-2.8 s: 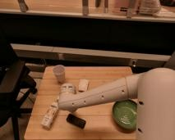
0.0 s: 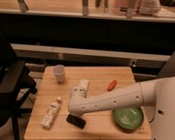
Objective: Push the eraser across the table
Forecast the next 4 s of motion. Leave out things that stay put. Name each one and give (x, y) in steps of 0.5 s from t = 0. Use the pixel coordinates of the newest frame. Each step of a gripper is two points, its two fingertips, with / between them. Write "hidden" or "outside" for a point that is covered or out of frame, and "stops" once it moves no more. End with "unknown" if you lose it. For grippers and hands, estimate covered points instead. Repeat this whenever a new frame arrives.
black rectangular eraser: (76, 121) (76, 121) (76, 121) (75, 121) (71, 121) (68, 120) (66, 119) stops
robot's right gripper: (78, 114)/(77, 114) (81, 120)/(79, 119) (83, 125)/(81, 124) (82, 126)/(81, 125) (76, 124)/(74, 123) (74, 122)/(72, 121) (73, 121)/(72, 121) (70, 120)/(69, 119) (70, 117)/(69, 116)

